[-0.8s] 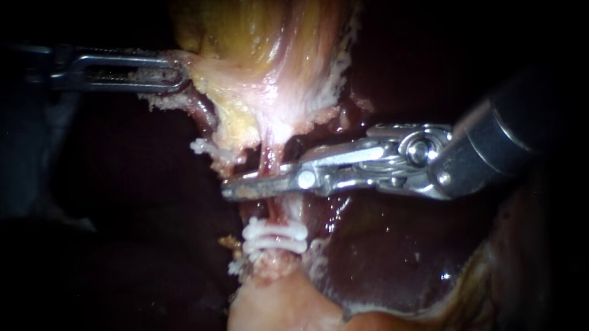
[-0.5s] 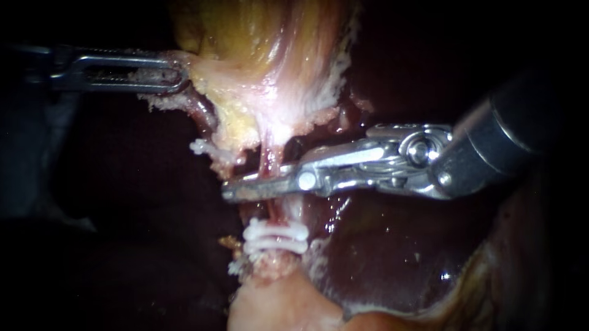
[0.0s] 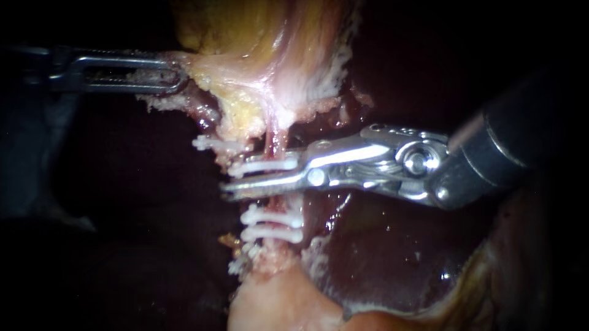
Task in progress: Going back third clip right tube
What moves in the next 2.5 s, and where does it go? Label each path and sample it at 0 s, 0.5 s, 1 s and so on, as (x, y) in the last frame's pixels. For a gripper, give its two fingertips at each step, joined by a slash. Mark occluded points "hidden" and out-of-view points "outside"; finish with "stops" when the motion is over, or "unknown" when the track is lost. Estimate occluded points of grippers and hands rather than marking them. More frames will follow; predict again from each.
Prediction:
white surgical clip: (263, 167) (270, 159) (268, 157) (271, 157) (277, 157) (282, 157)
left gripper: (186, 66)/(185, 81) (183, 67)/(182, 82) (182, 68)/(181, 82) (190, 72)/(189, 87) (204, 80)/(204, 93) (215, 85)/(216, 98)
right gripper: (231, 168)/(222, 190) (247, 147)/(237, 184) (301, 143)/(292, 192) (332, 144)/(326, 200) (347, 149)/(344, 208) (360, 154)/(358, 214)

